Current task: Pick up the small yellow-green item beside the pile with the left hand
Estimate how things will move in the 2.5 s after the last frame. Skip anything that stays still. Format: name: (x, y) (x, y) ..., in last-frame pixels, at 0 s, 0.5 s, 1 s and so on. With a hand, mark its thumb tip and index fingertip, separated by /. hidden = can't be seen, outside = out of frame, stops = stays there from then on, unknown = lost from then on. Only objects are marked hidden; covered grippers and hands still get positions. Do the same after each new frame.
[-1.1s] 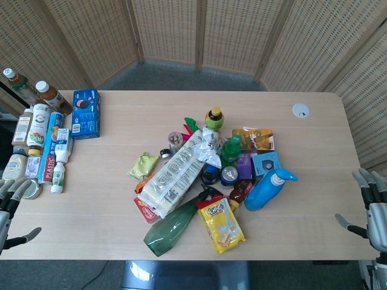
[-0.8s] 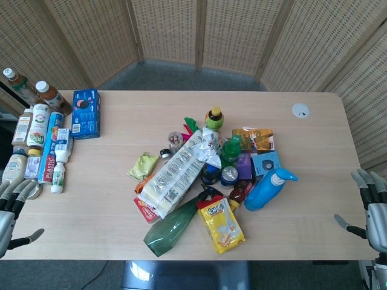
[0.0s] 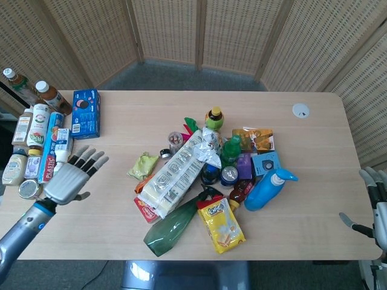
small yellow-green packet: (143, 166) (143, 166) (143, 166) (140, 167) (133, 159) (119, 138)
left hand: (89, 193)/(108, 158) (123, 182)/(146, 152) (132, 178)/(151, 150) (138, 175)/(147, 161) (133, 166)/(140, 149) (118, 146)/(125, 124)
right hand: (340, 214)/(360, 171) (343, 213)/(364, 170) (347, 212)/(369, 169) (349, 212)/(372, 169) stops

